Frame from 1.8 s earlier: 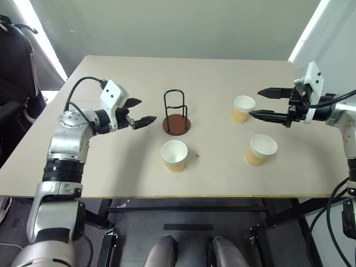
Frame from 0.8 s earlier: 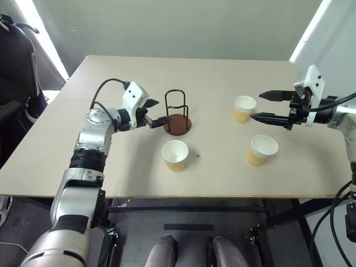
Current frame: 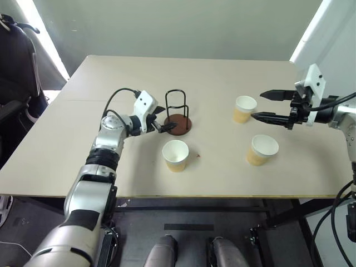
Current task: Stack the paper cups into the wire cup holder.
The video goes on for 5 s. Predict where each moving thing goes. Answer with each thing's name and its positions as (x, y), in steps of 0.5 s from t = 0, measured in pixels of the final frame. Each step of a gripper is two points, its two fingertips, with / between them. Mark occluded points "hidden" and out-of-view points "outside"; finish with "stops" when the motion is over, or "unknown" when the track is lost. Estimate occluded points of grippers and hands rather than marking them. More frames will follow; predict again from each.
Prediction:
wire cup holder with wooden base: (177, 116) (179, 116) (185, 109) (204, 110) (220, 120) (222, 130) (223, 140) (220, 151) stops
left gripper: (166, 108)/(177, 124) (173, 113)/(178, 120) (182, 111)/(182, 113) (199, 111)/(200, 113) (213, 120)/(214, 123) (216, 129)/(216, 132) (219, 139)/(219, 141) (217, 139)/(219, 152) (217, 135)/(219, 157) (210, 126)/(210, 150) (194, 116)/(193, 141)
right gripper: (260, 95)/(251, 115) (260, 96)/(251, 116) (261, 96)/(252, 115) (263, 96)/(254, 116) (266, 97)/(257, 118) (270, 103)/(263, 125) (273, 110)/(268, 133) (275, 113)/(271, 137) (275, 113)/(271, 137) (275, 113)/(271, 137) (269, 116)/(267, 140)

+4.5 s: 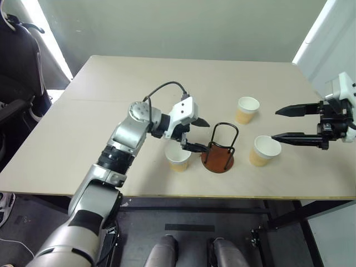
tan and white paper cup: (176, 155) (176, 155) (176, 155) (176, 155) (176, 155) (176, 155) (177, 143) (194, 116) (212, 113) (219, 114) (222, 113)
left gripper: (210, 126)/(210, 150) (194, 116)/(193, 141) (181, 126)/(177, 151) (176, 140)/(168, 166) (179, 147)/(170, 172) (177, 156)/(174, 166) (177, 145)/(177, 150) (194, 118)/(197, 123) (210, 114)/(214, 120) (218, 115)/(221, 120) (220, 114)/(223, 120)
right gripper: (275, 113)/(271, 137) (269, 116)/(267, 140) (263, 117)/(261, 143) (259, 118)/(257, 143) (257, 118)/(255, 144) (257, 118)/(255, 144) (258, 118)/(256, 142) (264, 118)/(261, 143) (271, 120)/(269, 144) (275, 120)/(273, 144) (275, 120)/(273, 144)

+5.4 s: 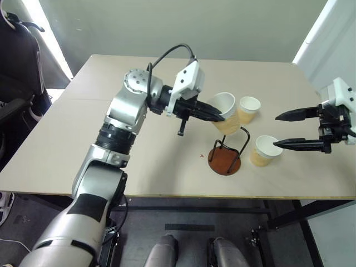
wire cup holder with wooden base: (228, 154) (227, 153) (225, 152) (225, 152) (225, 152) (225, 152) (224, 152) (220, 151) (216, 151) stops
tan and white paper cup: (224, 113) (225, 124) (224, 128) (227, 144) (228, 147) (228, 147) (226, 147) (222, 147) (218, 147) stops
tan and white paper cup: (245, 109) (245, 109) (245, 109) (245, 109) (245, 109) (245, 109) (245, 109) (246, 109) (245, 100) (238, 92) (230, 104)
left gripper: (222, 113)/(225, 120) (223, 125)/(226, 131) (224, 129)/(226, 135) (227, 119)/(225, 142) (210, 102)/(212, 126) (189, 83)/(197, 104) (188, 82)/(197, 103) (186, 90)/(193, 112) (183, 104)/(185, 127) (180, 106)/(181, 129) (177, 111)/(177, 135)
right gripper: (275, 119)/(273, 144) (275, 119)/(272, 144) (275, 119)/(272, 144) (274, 118)/(272, 144) (263, 107)/(259, 130) (248, 94)/(243, 114) (248, 105)/(244, 122) (243, 109)/(240, 120) (242, 106)/(239, 110) (243, 97)/(237, 104) (239, 108)/(231, 118)

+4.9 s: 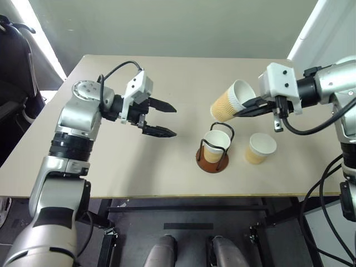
tan and white paper cup: (233, 101) (223, 115) (228, 122) (226, 132) (223, 139) (221, 143) stops
tan and white paper cup: (263, 150) (263, 150) (263, 150) (263, 150) (263, 150) (262, 149) (261, 144) (261, 135) (261, 123) (250, 123) (239, 122)
right gripper: (242, 105)/(234, 115) (231, 119)/(224, 129) (235, 127)/(230, 136) (233, 137)/(231, 146) (230, 130)/(233, 143) (245, 121)/(249, 146) (262, 139)/(264, 159) (265, 136)/(261, 148) (266, 127)/(258, 137) (255, 127)/(248, 137) (245, 126)/(237, 137)

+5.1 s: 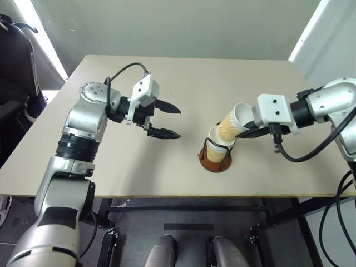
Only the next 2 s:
tan and white paper cup: (237, 122) (231, 132) (224, 140) stops
left gripper: (181, 113)/(181, 136) (181, 113)/(181, 136) (180, 110)/(181, 133) (168, 95)/(176, 115) (151, 82)/(166, 97)
right gripper: (243, 126)/(235, 137) (235, 132)/(232, 144) (232, 112)/(232, 126) (251, 87)/(244, 96) (262, 94)/(254, 99)

